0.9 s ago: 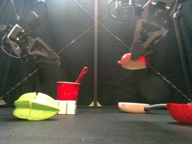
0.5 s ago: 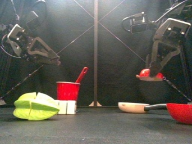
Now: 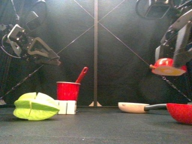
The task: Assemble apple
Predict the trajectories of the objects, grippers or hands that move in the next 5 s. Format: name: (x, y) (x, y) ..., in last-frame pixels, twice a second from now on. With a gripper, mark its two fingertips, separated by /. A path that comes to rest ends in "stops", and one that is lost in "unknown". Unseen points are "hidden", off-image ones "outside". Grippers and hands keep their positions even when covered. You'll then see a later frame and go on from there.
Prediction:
red apple half with stem: (169, 67) (181, 74) (182, 79) (185, 85) (188, 98) (187, 99) (183, 101) (180, 102) (164, 104) (169, 105) (172, 107)
red apple half without stem: (186, 113) (186, 113) (186, 113) (186, 113) (186, 113) (184, 113) (180, 113) (176, 112) (160, 111) (160, 110) (160, 109)
right gripper: (158, 64)/(177, 67) (165, 74)/(189, 73) (164, 80)/(191, 78) (166, 86)/(191, 84) (170, 99)/(191, 98) (168, 100)/(191, 100) (165, 100)/(191, 101) (162, 100)/(191, 104) (152, 98)/(175, 105) (152, 95)/(173, 96) (152, 91)/(171, 88)

